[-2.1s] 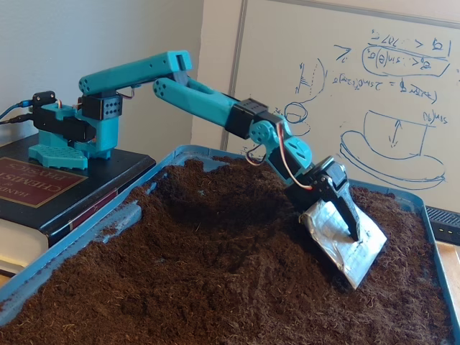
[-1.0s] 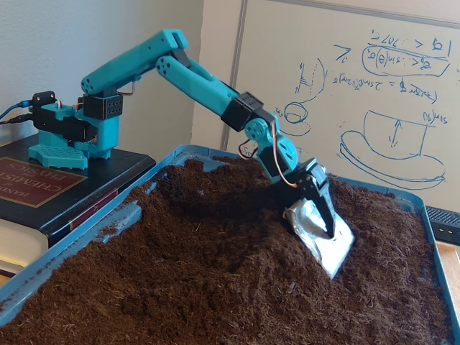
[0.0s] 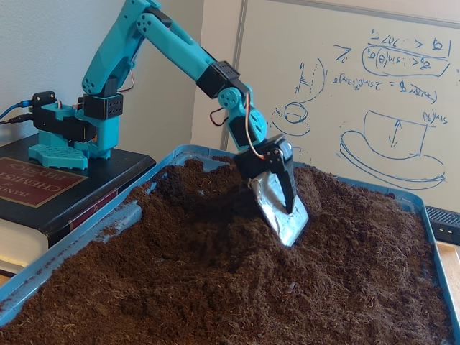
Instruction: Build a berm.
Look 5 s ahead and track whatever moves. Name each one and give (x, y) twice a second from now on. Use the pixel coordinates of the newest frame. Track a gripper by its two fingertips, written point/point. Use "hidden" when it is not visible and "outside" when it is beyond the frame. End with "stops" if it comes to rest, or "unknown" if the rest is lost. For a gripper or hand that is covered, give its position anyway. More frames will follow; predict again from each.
silver metal scoop: (280, 207) (330, 171) (324, 185) (319, 198) (313, 212) (330, 194) (346, 176) (363, 158) (344, 255) (306, 270) (293, 264)
robot gripper: (290, 213)/(283, 216) (341, 172)/(335, 175) (335, 187)/(329, 190) (329, 201)/(322, 205) (323, 216)/(316, 219) (343, 198)/(336, 201) (363, 179)/(356, 184) (383, 161)/(376, 166) (358, 256)/(351, 259) (319, 274)/(311, 276) (305, 270)/(298, 271)

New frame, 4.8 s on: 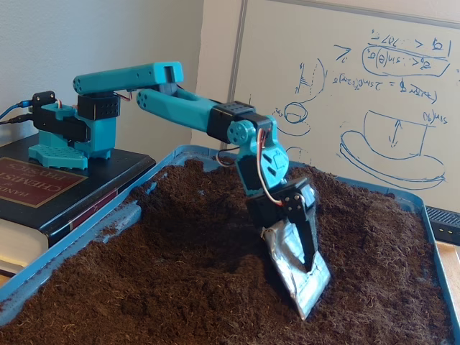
silver metal scoop: (296, 266) (287, 262) (267, 255) (265, 226) (290, 217) (321, 215) (321, 212) (301, 205) (302, 192) (333, 179) (321, 235)
robot gripper: (309, 271)/(302, 273) (300, 267)/(293, 269) (276, 263)/(270, 263) (275, 234)/(269, 235) (301, 223)/(294, 225) (331, 218)/(325, 221) (331, 215)/(324, 218) (310, 209)/(304, 212) (312, 196)/(305, 199) (345, 181)/(339, 184) (333, 237)/(326, 240)

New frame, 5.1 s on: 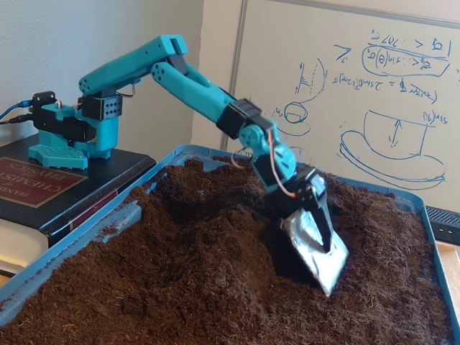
silver metal scoop: (316, 249) (289, 237) (280, 223) (299, 198) (358, 160) (328, 173) (330, 182) (332, 189) (329, 190) (326, 192) (314, 189)
robot gripper: (328, 252)/(321, 254) (299, 240)/(293, 243) (290, 226)/(283, 229) (309, 200)/(302, 204) (369, 157)/(363, 161) (337, 173)/(331, 177) (339, 181)/(333, 185) (340, 188)/(334, 192) (337, 190)/(331, 194) (334, 192)/(328, 196) (322, 189)/(316, 193)

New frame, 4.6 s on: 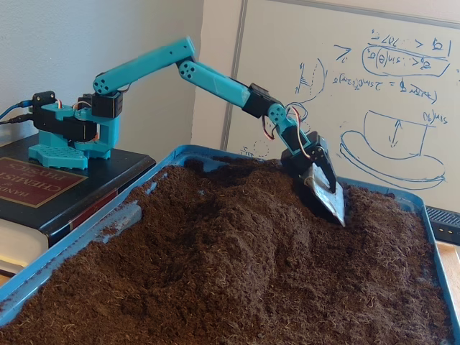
silver metal scoop: (326, 193) (311, 188) (298, 184) (295, 182) (292, 180) (295, 178) (318, 172) (311, 190) (304, 203) (287, 186) (299, 179)
robot gripper: (333, 193)/(328, 196) (320, 189)/(313, 192) (307, 185)/(301, 188) (303, 184)/(297, 187) (300, 182)/(294, 185) (304, 179)/(298, 182) (326, 172)/(320, 175) (320, 192)/(314, 195) (313, 206)/(307, 209) (295, 190)/(289, 192) (309, 181)/(302, 184)

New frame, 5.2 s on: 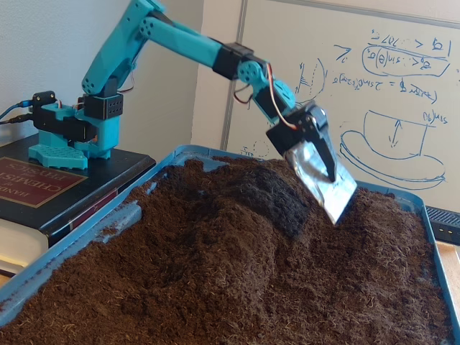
silver metal scoop: (321, 180) (299, 244) (277, 231) (265, 214) (230, 146) (170, 147) (180, 169) (201, 162) (214, 153) (220, 135) (209, 141)
robot gripper: (333, 181)/(326, 185) (310, 248)/(303, 250) (287, 235)/(281, 237) (274, 219)/(268, 221) (238, 153)/(231, 154) (178, 153)/(172, 153) (189, 174)/(182, 176) (209, 167)/(203, 170) (223, 157)/(217, 160) (231, 138)/(225, 141) (220, 143)/(214, 147)

